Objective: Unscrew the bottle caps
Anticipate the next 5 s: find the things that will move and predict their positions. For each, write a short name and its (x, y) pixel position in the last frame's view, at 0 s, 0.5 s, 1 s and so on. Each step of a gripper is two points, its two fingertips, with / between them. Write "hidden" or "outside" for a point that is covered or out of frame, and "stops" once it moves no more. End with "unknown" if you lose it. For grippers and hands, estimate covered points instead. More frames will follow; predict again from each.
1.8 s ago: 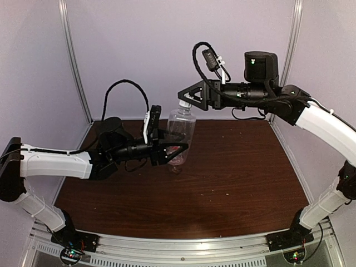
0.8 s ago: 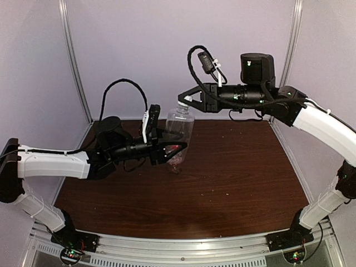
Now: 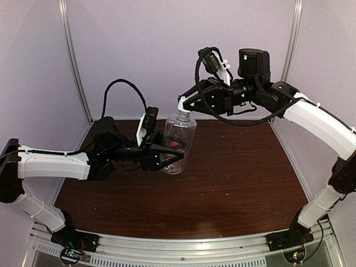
clear plastic bottle: (179, 142) (179, 141) (177, 137) (177, 135) (177, 134) (177, 133) (177, 133) (177, 136) (172, 134) (168, 131) (166, 133)
white bottle cap: (185, 104) (184, 103) (181, 99) (180, 97) (181, 97) (182, 97) (182, 98) (188, 95) (199, 93) (209, 118) (214, 156)
robot's left gripper: (185, 143)/(183, 154) (185, 142)/(183, 152) (184, 138)/(183, 149) (184, 135)/(183, 145) (183, 134)/(184, 143) (183, 134)/(185, 143) (182, 134)/(185, 142) (185, 140)/(184, 150) (183, 138)/(181, 150) (172, 131)/(175, 141) (169, 134)/(173, 144)
robot's right gripper: (184, 105)/(181, 101) (183, 104)/(180, 100) (184, 106)/(180, 101) (186, 108)/(182, 101) (179, 95)/(184, 91) (173, 96)/(183, 95) (175, 97)/(179, 97) (182, 102)/(182, 98) (191, 92)/(189, 88) (205, 122)/(209, 119) (210, 157)/(215, 155)

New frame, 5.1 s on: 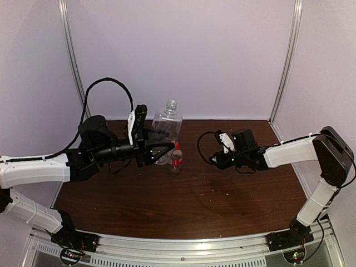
clear plastic bottle: (166, 133) (165, 134) (165, 134) (164, 134) (165, 138) (171, 145) (174, 148) (175, 148) (180, 145) (201, 134) (212, 137)
white bottle cap: (214, 160) (215, 166) (215, 169) stops
robot's left gripper: (169, 134)/(173, 144) (168, 135)/(172, 145) (168, 135)/(172, 145) (167, 134)/(172, 144) (167, 138)/(172, 149) (173, 148)/(177, 159) (177, 149)/(180, 160) (177, 149)/(180, 160) (175, 143)/(181, 162) (166, 139)/(177, 156) (160, 139)/(173, 155)
robot's right gripper: (210, 159)/(215, 158) (211, 167)/(215, 166) (212, 169)/(217, 167) (211, 169)/(221, 166) (208, 137)/(220, 132) (202, 103)/(208, 97) (178, 124)/(184, 119) (177, 126)/(180, 124) (179, 125)/(182, 122) (200, 115)/(205, 112) (212, 119)/(218, 117)

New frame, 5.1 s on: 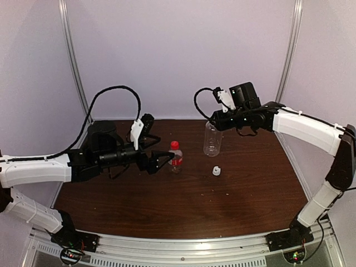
clear plastic bottle: (213, 137) (205, 148) (204, 152) stops
cola bottle with red cap: (175, 158) (175, 158) (175, 158) (175, 158) (175, 158) (175, 158) (176, 158) (176, 153) (180, 152) stops
robot's left gripper: (160, 139)/(173, 155) (154, 139)/(170, 153) (155, 138)/(173, 150) (160, 137)/(176, 148) (168, 141)/(180, 149) (171, 145)/(180, 152) (175, 146)/(180, 150) (171, 141)/(175, 145) (172, 133)/(173, 138) (175, 133)/(175, 138) (175, 132)/(175, 137)
robot's right gripper: (210, 121)/(216, 120) (202, 133)/(207, 131) (201, 136)/(207, 135) (198, 132)/(211, 128) (203, 123)/(218, 119) (205, 129)/(219, 125) (206, 131)/(222, 126) (204, 132)/(218, 124) (191, 152)/(196, 137) (180, 164)/(183, 147) (177, 162)/(179, 151)

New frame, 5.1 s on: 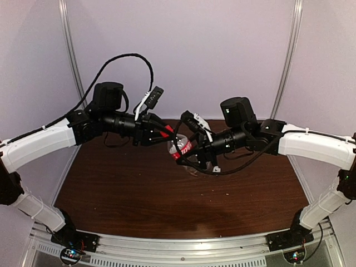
cola bottle with red cap: (182, 151) (182, 152) (181, 151) (181, 150) (185, 142) (186, 140) (182, 149) (181, 152) (180, 152) (180, 149) (185, 137)
robot's left gripper: (175, 133)/(175, 137) (173, 127)/(172, 141) (174, 117)/(170, 125) (174, 120)/(172, 123) (176, 114)/(179, 115) (172, 111)/(179, 112) (152, 96)/(156, 107) (168, 114)/(163, 127) (170, 119)/(166, 127) (172, 121)/(168, 127) (174, 108)/(178, 110)
robot's right gripper: (177, 163)/(179, 152) (176, 164)/(177, 154) (175, 162)/(174, 153) (175, 161)/(174, 152) (177, 151)/(182, 142) (177, 147)/(184, 137) (177, 161)/(178, 149) (177, 163)/(173, 152) (176, 163)/(172, 153) (175, 162)/(173, 152) (177, 144)/(182, 134)

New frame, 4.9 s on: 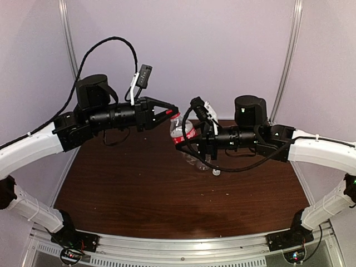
cola bottle with red cap: (185, 137) (188, 134) (186, 141) (184, 150) (184, 152) (183, 151) (181, 146) (182, 143) (184, 144) (183, 153) (183, 155)
robot's left gripper: (175, 109)/(178, 111) (172, 107)/(178, 107) (165, 110)/(174, 124) (167, 115)/(167, 131) (178, 119)/(174, 130) (179, 122)/(175, 129) (175, 116)/(175, 120) (172, 116)/(177, 116) (161, 110)/(171, 120) (162, 113)/(160, 133) (175, 121)/(170, 134)
robot's right gripper: (177, 146)/(181, 135) (178, 143)/(185, 133) (178, 151)/(183, 140) (178, 161)/(177, 150) (179, 164)/(175, 153) (179, 163)/(175, 152) (176, 158)/(175, 147) (176, 152)/(179, 142) (177, 154)/(179, 143) (179, 165)/(176, 154) (180, 167)/(175, 157)

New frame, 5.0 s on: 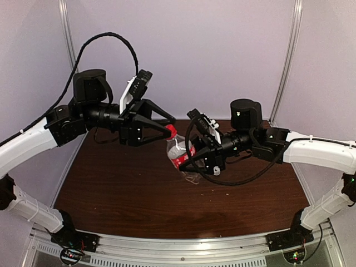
cola bottle with red cap: (183, 155) (182, 154) (182, 154) (184, 143) (185, 143) (184, 150) (184, 152) (184, 148) (184, 141) (184, 142) (185, 144)
robot's left gripper: (175, 121)/(170, 134) (175, 121)/(171, 132) (175, 124)/(173, 130) (173, 114)/(177, 115) (170, 111)/(179, 114) (168, 111)/(167, 125) (177, 121)/(173, 131) (178, 120)/(176, 125) (171, 114)/(175, 115) (166, 113)/(173, 113) (151, 104)/(160, 112)
robot's right gripper: (180, 167)/(175, 157) (179, 168)/(175, 157) (179, 167)/(175, 156) (177, 151)/(181, 141) (181, 148)/(186, 138) (180, 161)/(178, 150) (180, 164)/(176, 153) (179, 161)/(176, 150) (177, 150)/(181, 140) (179, 147)/(184, 138) (179, 152)/(183, 142)

